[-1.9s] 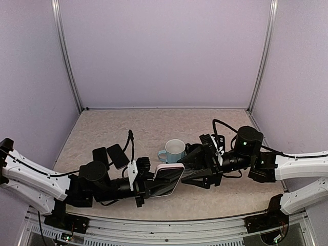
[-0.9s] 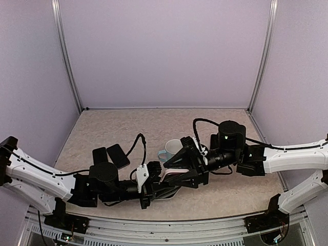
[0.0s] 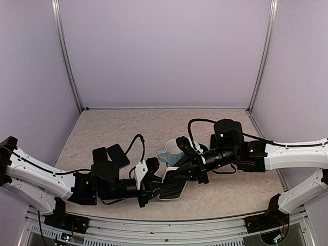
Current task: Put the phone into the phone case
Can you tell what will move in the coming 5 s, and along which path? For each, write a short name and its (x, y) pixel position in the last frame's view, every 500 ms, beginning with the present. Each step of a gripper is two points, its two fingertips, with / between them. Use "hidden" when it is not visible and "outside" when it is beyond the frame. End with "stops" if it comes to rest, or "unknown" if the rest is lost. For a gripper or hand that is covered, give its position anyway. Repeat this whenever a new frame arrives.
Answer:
phone in pale pink case: (173, 183) (157, 177) (137, 157) (136, 155) (136, 155) (139, 157) (146, 166) (161, 186) (167, 198) (166, 201) (166, 201)
robot's left gripper: (169, 183)/(170, 184) (160, 180)/(161, 181) (132, 157)/(134, 157) (134, 158)/(135, 157) (135, 158)/(136, 158) (136, 159)/(139, 158) (126, 157)/(135, 155) (115, 159)/(126, 155) (130, 173)/(141, 170) (129, 176)/(141, 173) (156, 187)/(157, 188)
robot's right gripper: (168, 176)/(168, 174) (162, 175)/(162, 155) (140, 170)/(156, 155) (134, 173)/(150, 158) (133, 170)/(146, 159) (136, 172)/(148, 161) (143, 183)/(154, 171) (166, 207)/(174, 194) (170, 212)/(177, 198) (167, 214)/(176, 195) (168, 191)/(169, 190)

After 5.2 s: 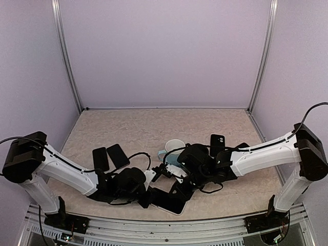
large black phone case: (217, 146) (217, 146) (217, 146) (217, 146) (217, 146) (217, 146) (217, 146) (218, 149) (221, 161) (225, 178) (223, 182)
robot's left gripper: (158, 195)/(159, 195) (153, 200)/(153, 200) (154, 202)/(154, 202) (155, 167)/(159, 170) (117, 140)/(136, 136) (109, 144)/(129, 140) (107, 148)/(126, 145) (106, 155)/(124, 149) (101, 155)/(119, 148) (98, 156)/(116, 149) (95, 157)/(112, 149)
robot's right gripper: (169, 196)/(169, 196) (168, 204)/(168, 204) (169, 203)/(169, 203) (170, 169)/(176, 163) (213, 112)/(232, 108) (219, 131)/(228, 131) (209, 141)/(215, 140) (210, 141)/(211, 141) (215, 157)/(216, 157) (216, 172)/(217, 172) (203, 158)/(224, 157)

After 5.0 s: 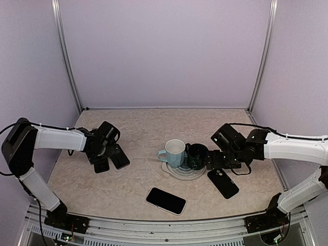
black phone: (118, 156) (118, 156) (118, 156) (120, 159) (126, 171) (129, 175) (130, 175) (130, 174) (132, 175) (137, 177) (137, 173)
robot's left gripper: (95, 157)/(113, 149) (94, 151)/(109, 144) (110, 142)/(122, 138) (115, 148)/(124, 145) (116, 160)/(124, 157) (100, 161)/(112, 153) (90, 156)/(102, 147) (89, 157)/(102, 147) (91, 159)/(103, 149) (95, 164)/(108, 155) (103, 166)/(115, 156)
robot's right gripper: (206, 163)/(226, 163) (145, 139)/(165, 130) (131, 155)/(147, 144) (127, 161)/(143, 149) (127, 178)/(141, 164) (122, 179)/(136, 164) (120, 182)/(132, 167) (124, 179)/(136, 167) (126, 179)/(136, 170) (132, 181)/(142, 171) (132, 179)/(143, 169)

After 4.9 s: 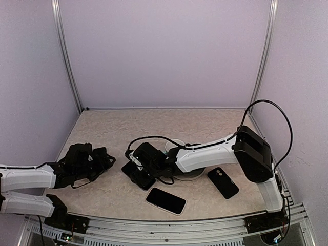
black phone: (138, 176) (131, 155) (155, 136) (206, 159) (225, 178) (225, 181) (225, 181) (223, 181) (221, 183) stops
robot's left gripper: (103, 169)/(115, 159) (101, 152)/(113, 141) (98, 126)/(109, 114) (124, 131)/(139, 125) (127, 132)/(143, 127) (124, 128)/(141, 124) (122, 127)/(138, 122) (122, 127)/(138, 122) (122, 127)/(138, 122) (125, 129)/(140, 126) (185, 167)/(193, 175)
robot's right gripper: (133, 180)/(143, 170) (124, 162)/(135, 152) (140, 128)/(153, 120) (208, 161)/(222, 157) (218, 177)/(231, 174) (219, 181)/(232, 177) (219, 183)/(231, 178) (218, 184)/(230, 179) (216, 179)/(226, 175) (211, 177)/(229, 170) (216, 169)/(231, 169)

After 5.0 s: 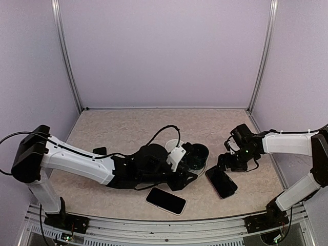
black phone: (220, 183) (220, 183) (222, 185) (223, 186) (223, 187) (223, 187) (224, 187) (222, 179) (216, 174) (207, 171) (198, 169)
large black phone case: (222, 181) (222, 181) (222, 185) (223, 186) (223, 187) (223, 187) (224, 187) (222, 179) (216, 174) (207, 171) (198, 169)
robot's left gripper: (188, 168)/(196, 176) (204, 186)/(208, 192) (210, 186)/(214, 191) (199, 181)/(204, 187) (194, 172)/(201, 178) (188, 171)/(195, 177) (186, 163)/(193, 168) (186, 159)/(197, 164) (190, 156)/(205, 158) (194, 157)/(203, 158) (198, 155)/(199, 155)
robot's right gripper: (216, 169)/(231, 170) (216, 173)/(227, 175) (218, 180)/(228, 182) (216, 177)/(233, 179) (212, 187)/(232, 185) (213, 189)/(233, 186) (215, 187)/(229, 185) (215, 179)/(229, 177) (206, 175)/(219, 171) (197, 171)/(211, 166) (193, 169)/(207, 162)

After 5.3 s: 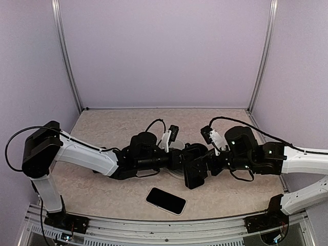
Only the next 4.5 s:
black phone: (193, 168) (178, 149) (180, 156) (182, 160) (182, 168) (179, 176) (177, 171) (170, 157) (161, 133) (171, 133)
large black phone case: (193, 168) (178, 149) (180, 155) (182, 159) (182, 167) (179, 175) (177, 170) (170, 156) (161, 132) (171, 132)
robot's left gripper: (190, 156)/(192, 156) (175, 136)/(176, 137) (178, 143)/(179, 144) (176, 140)/(181, 146) (174, 151)/(181, 166) (174, 155)/(176, 165) (176, 166)/(176, 168) (162, 150)/(163, 151) (150, 125)/(150, 126) (165, 128)/(164, 129)
robot's right gripper: (189, 164)/(206, 154) (192, 163)/(196, 147) (185, 165)/(184, 161) (186, 166)/(186, 165) (188, 173)/(188, 172) (184, 181)/(184, 180) (183, 177)/(183, 176) (187, 171)/(190, 150) (198, 156)/(196, 136) (193, 146)/(190, 136)

